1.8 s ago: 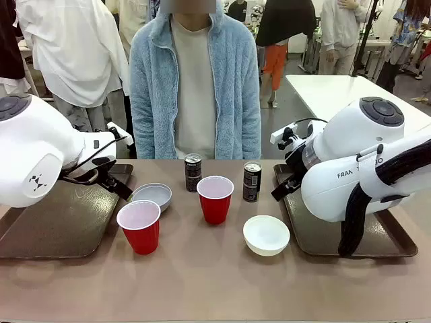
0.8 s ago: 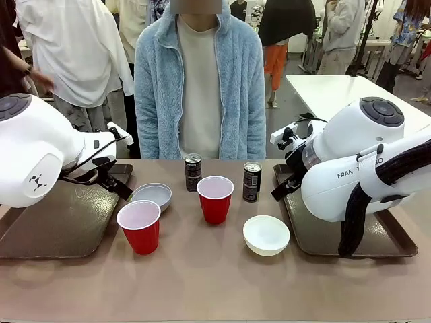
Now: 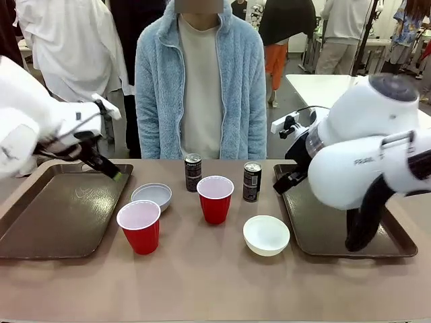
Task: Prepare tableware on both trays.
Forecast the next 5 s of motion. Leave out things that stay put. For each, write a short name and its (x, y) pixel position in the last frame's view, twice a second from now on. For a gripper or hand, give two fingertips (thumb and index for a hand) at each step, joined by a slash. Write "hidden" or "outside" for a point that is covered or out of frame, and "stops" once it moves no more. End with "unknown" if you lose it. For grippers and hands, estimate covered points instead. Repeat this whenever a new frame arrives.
red plastic cup: (140, 227) (140, 227) (140, 227) (140, 227) (140, 227) (140, 227) (140, 227) (140, 227) (147, 210) (163, 166) (182, 89)
hand on the left: outside outside outside outside outside outside (166, 135)/(166, 145) (162, 176)/(121, 200) (166, 177)/(122, 206) (175, 142)/(150, 173) (182, 65)/(185, 101)
robot's left gripper: (115, 177)/(91, 161) (83, 209)/(63, 197) (85, 208)/(64, 197) (52, 157)/(56, 172) outside outside stops
robot's right gripper: (302, 176)/(279, 192) (356, 203)/(329, 221) (357, 204)/(330, 221) (360, 206)/(346, 193) (401, 201)/(402, 168) (424, 225)/(430, 194) (424, 226)/(429, 195) (423, 226)/(428, 196) (399, 199)/(383, 168) (403, 203)/(388, 171) (370, 197)/(344, 174)

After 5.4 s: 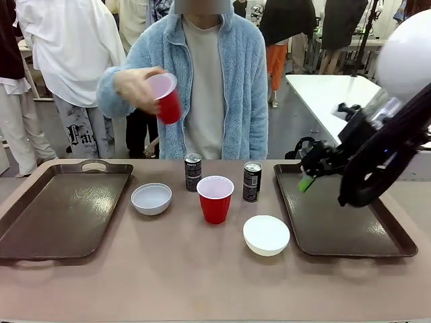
red plastic cup: (164, 98) (103, 136) (69, 162) (56, 172) stops
white bowl: (266, 236) (266, 236) (266, 236) (266, 236) (266, 236) (267, 235) (267, 235) (266, 236) (266, 236) (259, 229) (263, 219)
hand on the left: (166, 71)/(156, 106) (105, 106)/(85, 127) (66, 129)/(52, 134) outside outside outside outside outside outside outside outside
hand on the right: outside outside outside outside outside outside outside (234, 135)/(238, 142) (239, 143)/(246, 148) (241, 166)/(255, 171) (240, 179)/(257, 184)
robot's right gripper: (339, 204)/(301, 190) (316, 214)/(277, 206) (318, 209)/(280, 201) (301, 212)/(265, 205) (296, 224)/(261, 221) (270, 225)/(260, 224) (281, 222)/(256, 221) (283, 215)/(256, 213) (278, 225)/(271, 225) (278, 224)/(270, 223) (283, 216)/(281, 216)

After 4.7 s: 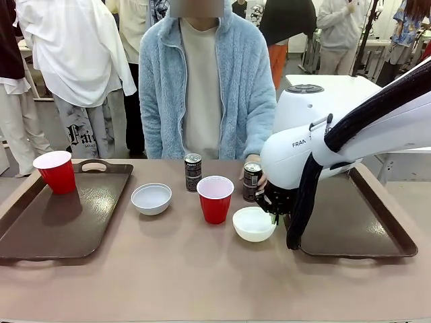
white bowl: (255, 224) (277, 212) (326, 191) (329, 185) (322, 196) (347, 216) (352, 218) (332, 196) (319, 200) (319, 205) (322, 207)
black soda can: (252, 182) (248, 168) (232, 109) (232, 94) (272, 126) (314, 170) stops
hand on the right: (240, 178)/(259, 184) (238, 166)/(250, 171) (226, 107)/(225, 115) (226, 92)/(231, 96) (263, 120)/(280, 123) (302, 165)/(324, 164) (301, 152)/(314, 147) outside outside outside outside
robot's right gripper: (276, 222)/(274, 222) (300, 207)/(299, 207) (357, 191)/(356, 190) (349, 186)/(348, 186) (337, 198)/(336, 198) (380, 218)/(379, 218) (381, 220)/(380, 219) (358, 191)/(357, 191) (337, 201)/(336, 201) (354, 203)/(328, 201) (376, 199)/(344, 197)

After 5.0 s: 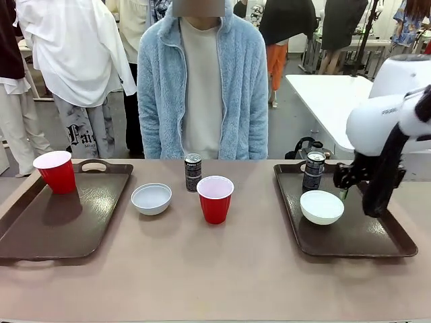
black soda can: (193, 173) (193, 173) (193, 173) (193, 173) (193, 173) (196, 147) (203, 101) (200, 90) (156, 128) (80, 172) (75, 182)
hand on the left: outside outside outside (184, 150)/(177, 161) (198, 162)/(190, 173) (200, 136)/(204, 151) (198, 89)/(217, 103) (195, 79)/(213, 92) (161, 116)/(158, 130) (91, 148)/(70, 160) (118, 144)/(101, 152)
robot's left gripper: outside outside outside outside outside outside outside outside (21, 172)/outside (9, 187)/outside outside
robot's right gripper: (376, 199)/(344, 197) (420, 189)/(381, 191) (414, 194)/(374, 194) (410, 196)/(379, 190) outside outside stops

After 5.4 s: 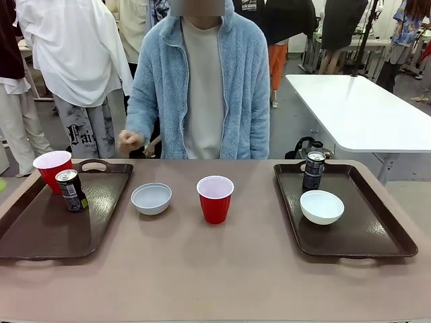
red plastic cup: (215, 199) (215, 199) (215, 199) (215, 199) (215, 199) (215, 199) (215, 199) (215, 199) (215, 199) (215, 198) (243, 176)
light grey bowl: (152, 199) (152, 199) (152, 199) (152, 199) (151, 199) (148, 199) (146, 199) (127, 196) (83, 194) (43, 197) (29, 204)
hand on the right: outside outside outside outside outside outside outside outside (225, 157)/(236, 170) (212, 178)/(232, 196) (240, 157)/(260, 171)
robot's left gripper: outside (81, 166)/(52, 166) (114, 174)/(85, 168) (139, 179)/(111, 176) (147, 198)/(127, 195) (150, 200)/(136, 199) (143, 197)/(138, 197) (116, 198)/(114, 198) (64, 192)/(62, 192) (28, 199)/(27, 199) (11, 202)/(10, 202)

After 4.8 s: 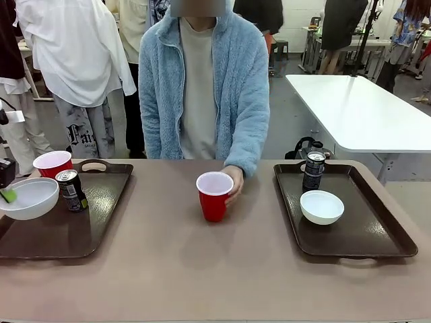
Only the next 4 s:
red plastic cup: (214, 196) (286, 147) (314, 162) (343, 178) (354, 184) stops
light grey bowl: (28, 199) (32, 212) (36, 220) (40, 227) stops
hand on the right: (211, 177)/(229, 194) (283, 126)/(307, 135) (293, 135)/(312, 139) (302, 144)/(318, 143) outside outside outside outside outside
robot's left gripper: (12, 201)/(11, 201) (17, 215)/(16, 215) (32, 227)/(19, 228) (35, 225)/(20, 225) (31, 209)/(5, 210) (30, 205)/(2, 207) (21, 169)/(3, 181) outside outside

